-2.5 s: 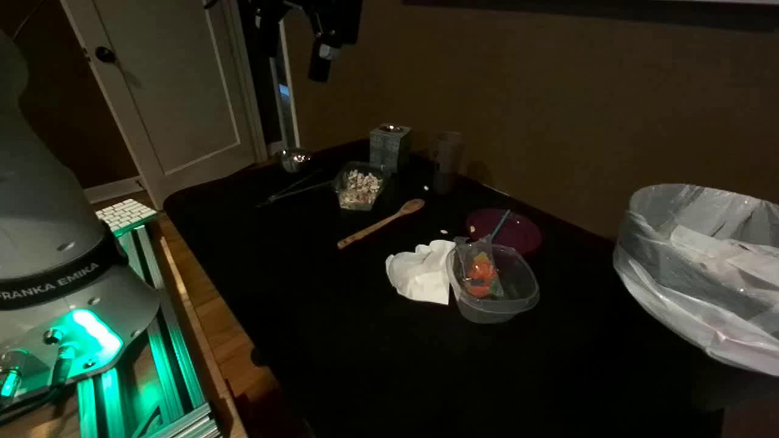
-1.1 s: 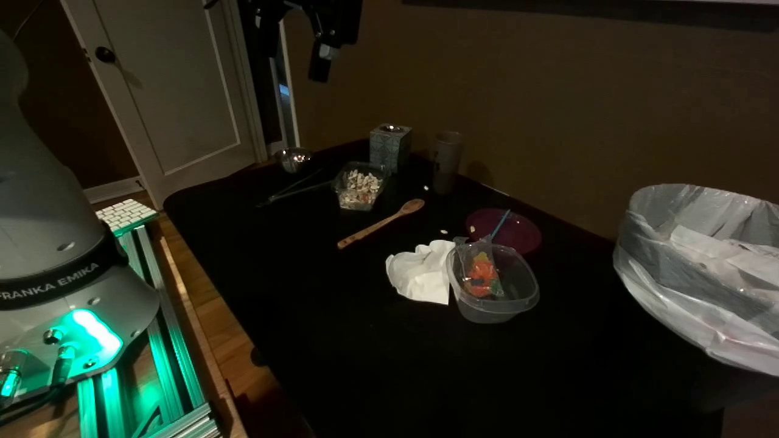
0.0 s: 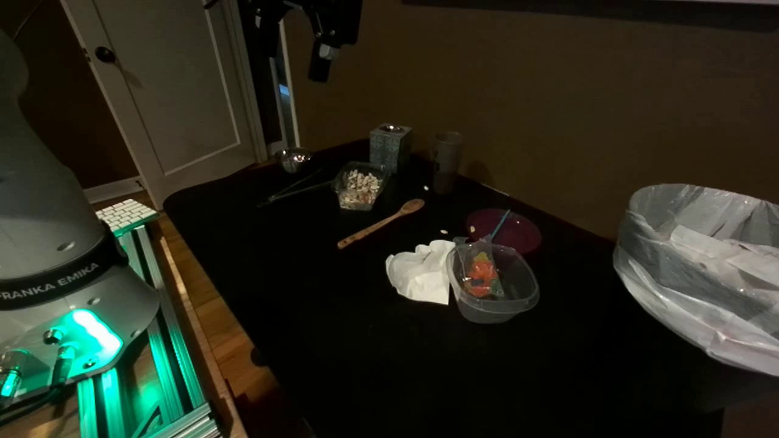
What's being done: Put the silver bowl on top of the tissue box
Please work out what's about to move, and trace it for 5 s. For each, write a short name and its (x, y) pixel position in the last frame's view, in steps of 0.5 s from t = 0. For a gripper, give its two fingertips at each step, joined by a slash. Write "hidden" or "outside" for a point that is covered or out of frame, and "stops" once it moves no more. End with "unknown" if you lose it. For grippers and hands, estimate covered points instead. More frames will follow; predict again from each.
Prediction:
gripper: (317, 81)/(269, 58) (317, 81)/(269, 58) (317, 81)/(269, 58) (317, 81)/(269, 58) (317, 81)/(269, 58) (317, 81)/(269, 58) (317, 81)/(269, 58) (326, 86)/(282, 69) (329, 115)/(296, 105) (330, 115)/(297, 105) (339, 127)/(307, 119)

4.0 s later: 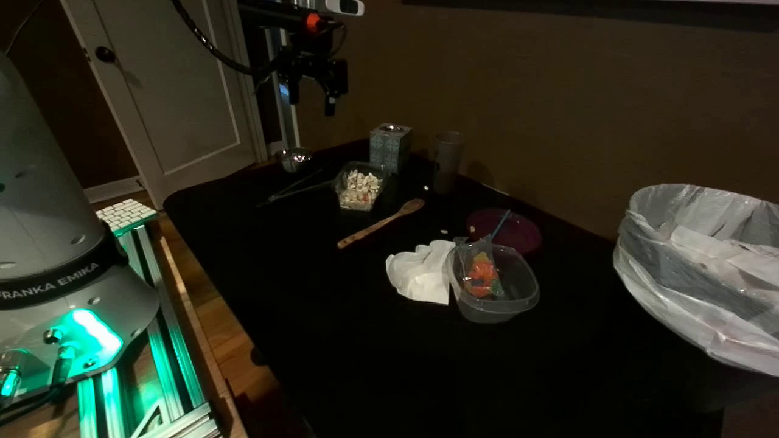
gripper: (329, 115)/(296, 105) (330, 115)/(297, 105) (339, 127)/(307, 119) (322, 139)/(291, 133) (321, 138)/(291, 132) (327, 149)/(301, 140) (327, 162)/(303, 152) (324, 169)/(307, 161) (323, 164)/(313, 160) (326, 160)/(307, 153) (317, 152)/(311, 151)

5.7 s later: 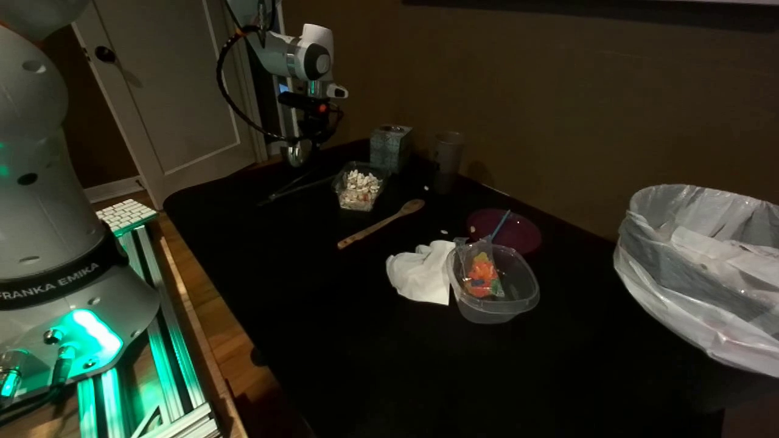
silver bowl: (297, 152) (304, 141) (310, 130) (320, 120) (347, 103) (376, 95) (379, 103) (379, 102) (394, 96) (398, 106) (392, 114)
gripper: (317, 151)/(316, 151) (324, 136)/(323, 136) (331, 120)/(330, 120) (331, 121)/(330, 120) (362, 98)/(361, 98) (397, 87)/(396, 87) (383, 102)/(383, 102) (388, 100)/(387, 100) (401, 96)/(401, 95) (403, 107)/(403, 106) (396, 114)/(396, 113)

